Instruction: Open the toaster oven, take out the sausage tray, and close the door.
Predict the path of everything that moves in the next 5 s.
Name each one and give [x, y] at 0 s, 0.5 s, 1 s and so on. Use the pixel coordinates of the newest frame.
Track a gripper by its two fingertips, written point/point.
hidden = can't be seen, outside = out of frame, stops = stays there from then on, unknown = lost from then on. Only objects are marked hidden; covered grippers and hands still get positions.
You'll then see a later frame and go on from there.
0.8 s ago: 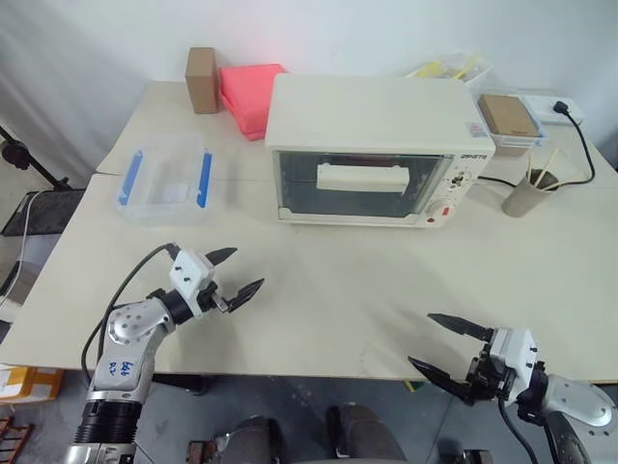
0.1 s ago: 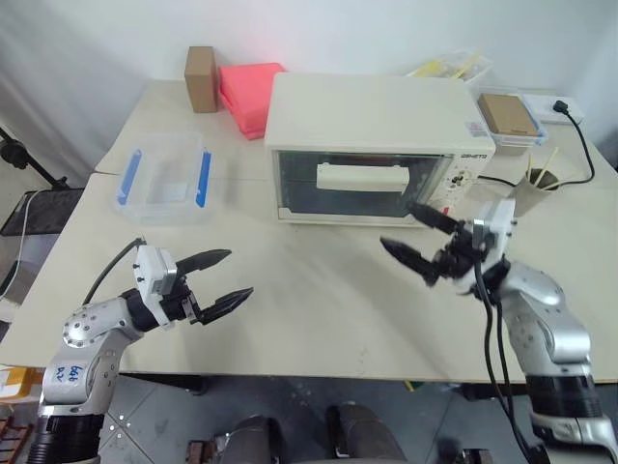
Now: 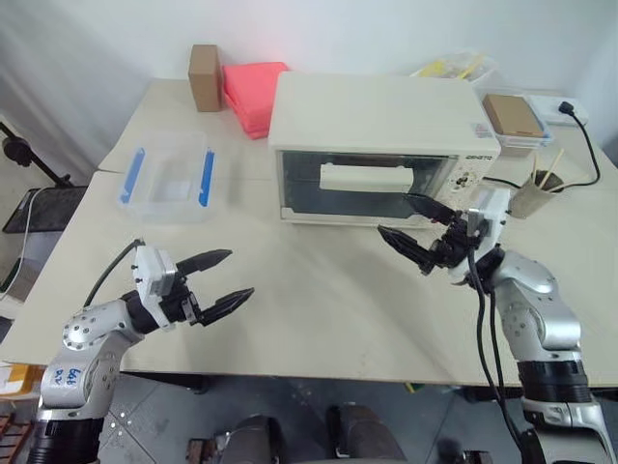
glass toaster oven door with white handle: [359, 186] [357, 209] [356, 224] [357, 229] [353, 244] [346, 259] [343, 258] [337, 257] [331, 252] [327, 246] [332, 246]
metal tray with three sausages: hidden hidden [339, 162] [341, 162] [342, 163] [341, 163] [339, 162] [333, 161] [328, 164] [327, 182] [338, 216]
left gripper: [233, 251]/[255, 288] [243, 254]/[264, 287] [240, 231]/[253, 251] [263, 205]/[268, 212] [299, 225]/[302, 229] [298, 257]/[304, 262] [258, 244]/[283, 264] [252, 219]/[283, 246] [262, 184]/[293, 208] [265, 164]/[295, 183] [255, 177]/[280, 194]
right gripper: [403, 195]/[377, 227] [397, 224]/[373, 265] [394, 242]/[369, 290] [397, 247]/[372, 296] [436, 259]/[409, 303] [473, 242]/[441, 275] [386, 182]/[369, 199] [344, 162]/[338, 170] [335, 175]/[336, 179] [334, 202]/[335, 207] [344, 237]/[346, 242]

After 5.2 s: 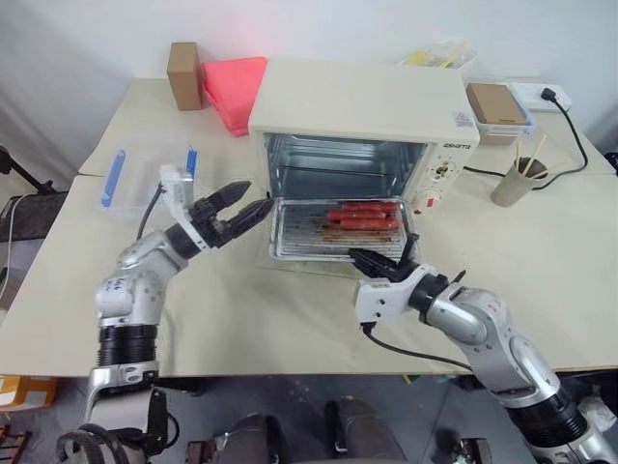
glass toaster oven door with white handle: [333, 246] [337, 246] [334, 246] [334, 246] [336, 246] [338, 247] [354, 189] [368, 176] [377, 181] [390, 185] [360, 180]
metal tray with three sausages: [342, 230] [318, 207] [294, 218] [289, 218] [221, 254] [164, 233] [176, 241] [257, 266] [337, 282] [355, 286] [333, 288]
left gripper: [251, 183]/[274, 199] [244, 218]/[242, 236] [261, 217]/[257, 223] [258, 219]/[255, 224] [190, 260]/[189, 266] [147, 254]/[149, 259] [159, 259]/[161, 264] [230, 274]/[229, 279] [301, 279]/[298, 284] [327, 272]/[323, 276] [267, 281]/[265, 286]
right gripper: [349, 250]/[351, 256] [328, 229]/[331, 235] [308, 238]/[312, 244] [309, 232]/[309, 250] [403, 232]/[396, 248] [413, 272]/[412, 275] [428, 212]/[424, 217] [440, 246]/[429, 279] [477, 282]/[459, 334] [482, 290]/[462, 341] [465, 284]/[450, 334]

